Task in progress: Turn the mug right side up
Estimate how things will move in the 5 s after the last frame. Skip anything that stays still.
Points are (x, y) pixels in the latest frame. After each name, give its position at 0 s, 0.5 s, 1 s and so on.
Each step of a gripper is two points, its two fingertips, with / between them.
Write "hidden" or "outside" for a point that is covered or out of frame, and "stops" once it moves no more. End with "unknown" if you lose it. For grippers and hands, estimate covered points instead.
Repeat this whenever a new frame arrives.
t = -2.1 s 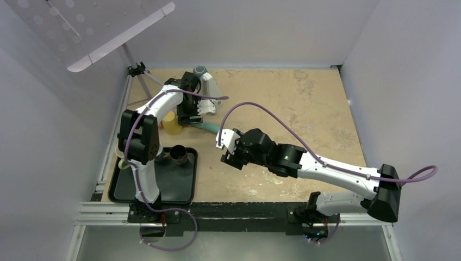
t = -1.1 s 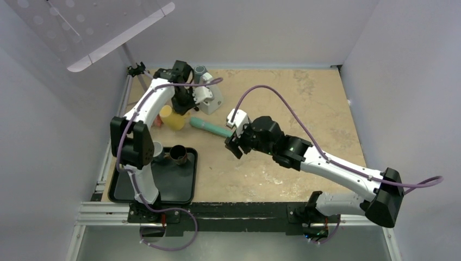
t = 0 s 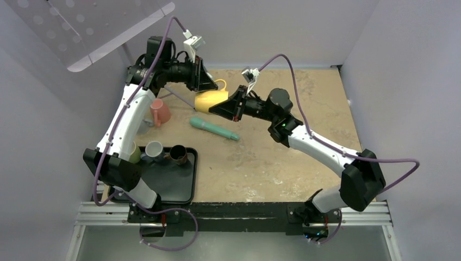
yellow mug: (211, 99) hidden hidden hidden hidden hidden (178, 135) (140, 155) (128, 175) (124, 177) (123, 179)
robot's left gripper: (217, 86)/(218, 87) (207, 84)/(217, 92) (226, 118)/(232, 133) (223, 135)/(226, 145) (225, 137)/(225, 139) (217, 138)/(218, 140) (167, 121)/(168, 122) (124, 152)/(127, 152) (117, 176)/(120, 176) (116, 178)/(118, 179) (112, 178)/(121, 182)
robot's right gripper: (210, 108)/(211, 108) (226, 133)/(226, 131) (229, 157)/(228, 155) (228, 154)/(228, 151) (225, 154)/(225, 149) (226, 154)/(228, 143) (223, 143)/(227, 131) (227, 130)/(232, 118) (233, 132)/(240, 116) stops

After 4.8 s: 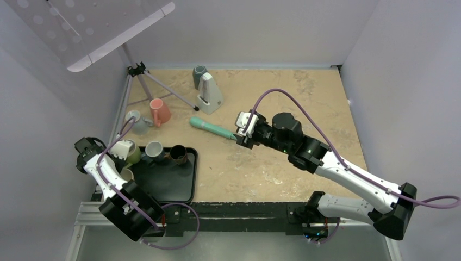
pink mug: (160, 112) (160, 112) (160, 112) (160, 112) (165, 110) (168, 114) (176, 113) (192, 93) (210, 85) (219, 87) hidden
robot's left gripper: (115, 180)/(117, 180) (101, 163)/(115, 169) (146, 117)/(156, 123) (150, 113)/(161, 118) (157, 117)/(161, 118) (160, 121)/(162, 121) (167, 122)/(169, 122) (181, 101)/(183, 101) (203, 100)/(204, 100) (204, 105)/(210, 105) (198, 89)/(210, 97)
robot's right gripper: (234, 133)/(240, 118) (233, 134)/(239, 118) (239, 127)/(246, 114) (240, 124)/(248, 112) (236, 121)/(245, 110) (237, 119)/(247, 108) (227, 117)/(238, 107) (213, 112)/(225, 105) (209, 96)/(214, 92) (216, 94)/(216, 93) (225, 139)/(226, 138)

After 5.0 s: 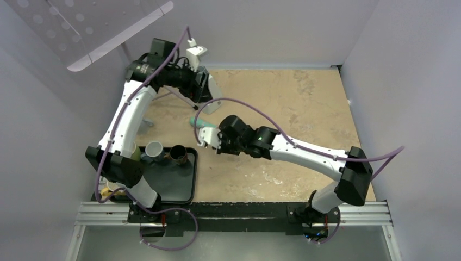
pink mug: hidden hidden hidden hidden (192, 117) (153, 151) (148, 177) (150, 179) (148, 180) (149, 177) (144, 177)
robot's left gripper: (202, 91)/(214, 100) (219, 125)/(226, 138) (222, 136)/(222, 137) (215, 130)/(216, 131) (195, 110)/(195, 111) (151, 136)/(151, 137) (146, 166)/(147, 168) (151, 169)/(151, 171) (149, 169)/(150, 176) (147, 166)/(147, 169) (143, 167)/(143, 168)
robot's right gripper: (225, 143)/(226, 142) (228, 151)/(228, 150) (224, 149)/(224, 147) (222, 144)/(222, 133) (227, 127)/(234, 111) (235, 119)/(245, 106) (234, 121)/(243, 108) (234, 122)/(242, 109) (232, 121)/(240, 108) stops

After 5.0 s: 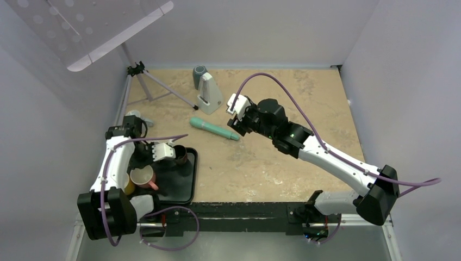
light grey footed mug: (138, 121) hidden (138, 121) hidden hidden (156, 108) (181, 98) (196, 94) (207, 97) hidden hidden
robot's left gripper: (143, 166)/(143, 168) (140, 136)/(144, 150) (154, 113)/(158, 125) (150, 115)/(149, 127) (150, 123)/(150, 125) (161, 104)/(162, 105) (187, 80)/(188, 81) (202, 79)/(203, 80) (194, 76)/(205, 83) (219, 109)/(227, 123) (221, 121)/(222, 122)
robot's right gripper: (230, 121)/(238, 108) (229, 120)/(237, 107) (227, 118)/(234, 105) (227, 119)/(235, 107) (228, 120)/(236, 108) (229, 112)/(238, 101) (203, 103)/(214, 91) (196, 99)/(198, 96) (209, 113)/(210, 112) (221, 137)/(221, 135) (220, 134)/(220, 132)

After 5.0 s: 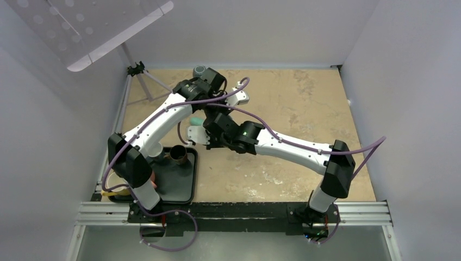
light grey footed mug: hidden hidden (200, 130) (179, 161) (165, 181) stops
white metronome: hidden hidden (209, 95) (209, 95) (209, 95) (209, 95) (209, 95) (209, 95) (215, 96) (230, 99) (230, 99)
robot's left gripper: (221, 121)/(222, 122) (215, 121)/(216, 122) (201, 126)/(201, 127) (173, 167)/(173, 169) (170, 173)/(169, 175) (169, 164)/(166, 177) (185, 104)/(192, 118) (199, 74)/(214, 82) (215, 77)/(222, 82) (224, 80)/(237, 90) (195, 71)/(213, 73)
robot's right gripper: (219, 134)/(219, 132) (220, 138)/(223, 125) (233, 120)/(243, 105) (234, 122)/(244, 108) (232, 124)/(242, 110) (231, 124)/(241, 110) (242, 110)/(253, 99) stops

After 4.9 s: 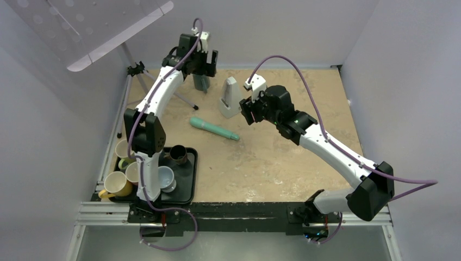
dark blue-grey mug: (201, 80) (201, 80) (201, 80) (201, 81) (202, 81) (200, 62) (219, 56) (228, 64) (243, 76) hidden hidden
robot's left gripper: (198, 69)/(216, 72) (196, 91)/(210, 92) (198, 86)/(206, 87) (193, 90)/(199, 90) (197, 91)/(199, 91) (199, 75)/(201, 74) (214, 74)/(216, 75) (220, 90)/(224, 89) (200, 76)/(214, 86) (214, 117)/(224, 130) (216, 131)/(217, 133)
robot's right gripper: (242, 111)/(254, 102) (243, 111)/(254, 102) (241, 104)/(253, 96) (240, 104)/(253, 95) (241, 103)/(253, 94) (234, 90)/(251, 80) (225, 75)/(233, 71) (225, 71)/(226, 70) (223, 121)/(224, 119) (221, 148)/(221, 146) (219, 145)/(218, 143)

